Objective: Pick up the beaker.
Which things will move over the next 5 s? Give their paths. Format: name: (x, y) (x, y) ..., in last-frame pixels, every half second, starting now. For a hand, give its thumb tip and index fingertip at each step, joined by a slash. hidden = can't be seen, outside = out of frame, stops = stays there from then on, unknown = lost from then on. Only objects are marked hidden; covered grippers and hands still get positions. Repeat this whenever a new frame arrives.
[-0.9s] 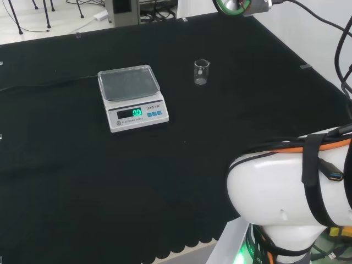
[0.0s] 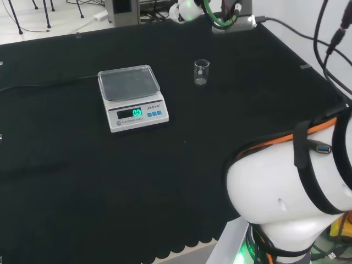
white robot hand: (173, 15)/(201, 5) (175, 33)/(201, 18) (171, 40)/(197, 25) (167, 48)/(193, 32) (170, 45)/(197, 31) (175, 45)/(201, 32) (180, 48)/(206, 36) (188, 56)/(212, 44) (187, 62)/(215, 51) (188, 70)/(215, 58) (195, 74)/(213, 64)

